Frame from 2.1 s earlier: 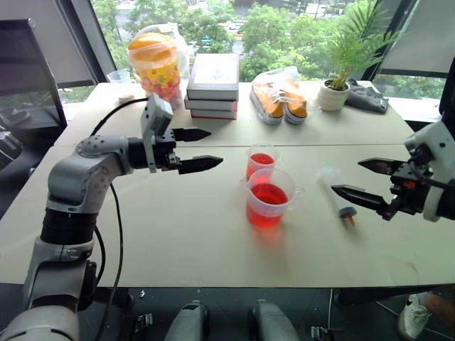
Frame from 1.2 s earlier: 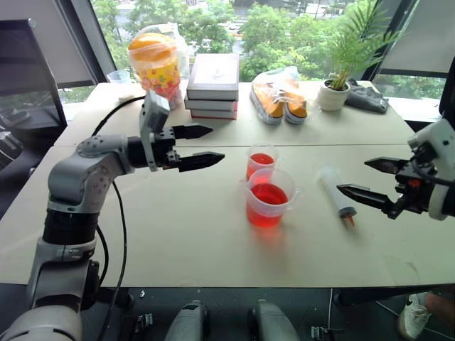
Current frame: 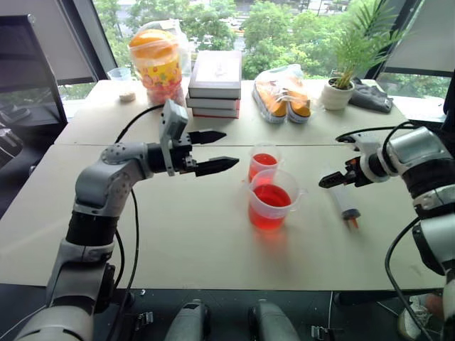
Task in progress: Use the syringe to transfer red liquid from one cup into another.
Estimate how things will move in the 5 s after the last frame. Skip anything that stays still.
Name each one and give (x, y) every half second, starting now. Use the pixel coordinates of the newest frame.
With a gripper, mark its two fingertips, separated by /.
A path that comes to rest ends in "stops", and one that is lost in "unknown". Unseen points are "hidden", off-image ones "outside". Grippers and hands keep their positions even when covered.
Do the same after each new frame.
clear syringe with orange tip: (337, 193) (341, 185) (347, 124) (316, 97) (280, 158) (276, 167) (275, 169) (276, 168) (276, 165) (276, 162) (277, 152)
left gripper: (240, 160)/(227, 134) (240, 161)/(226, 134) (241, 157)/(229, 131) (247, 150)/(237, 123) (262, 150)/(257, 119) (274, 165)/(273, 133) (284, 161)/(282, 137) (294, 149)/(290, 140) (294, 139)/(290, 133) (295, 135)/(291, 130) (291, 136)/(288, 115)
right gripper: (318, 185)/(334, 178) (324, 184)/(338, 175) (330, 125)/(349, 113) (298, 96)/(327, 88) (265, 159)/(290, 152) (263, 170)/(287, 162) (262, 172)/(286, 163) (262, 171)/(286, 163) (261, 170)/(286, 162) (260, 172)/(284, 164) (261, 162)/(285, 154)

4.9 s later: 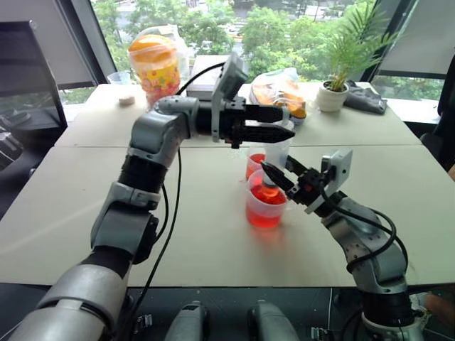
clear syringe with orange tip: (277, 152) (278, 148) (291, 75) (271, 105) (266, 113) (267, 116) (269, 117) (267, 117) (268, 114) (304, 124) (339, 134)
left gripper: (295, 134)/(291, 114) (267, 148)/(262, 118) (240, 132)/(230, 107) (262, 104)/(248, 78) (286, 92)/(272, 71) (289, 90)/(281, 79) (284, 85)/(279, 80) (278, 87)/(274, 84) (275, 87)/(272, 82) (253, 121)/(246, 108) (232, 155)/(220, 133)
right gripper: (261, 162)/(285, 154) (262, 158)/(286, 150) (271, 85)/(299, 75) (255, 112)/(277, 105) (252, 120)/(273, 114) (252, 123)/(273, 117) (255, 124)/(275, 117) (253, 119)/(274, 112) (255, 113)/(276, 106) (289, 122)/(310, 115) (324, 131)/(344, 123)

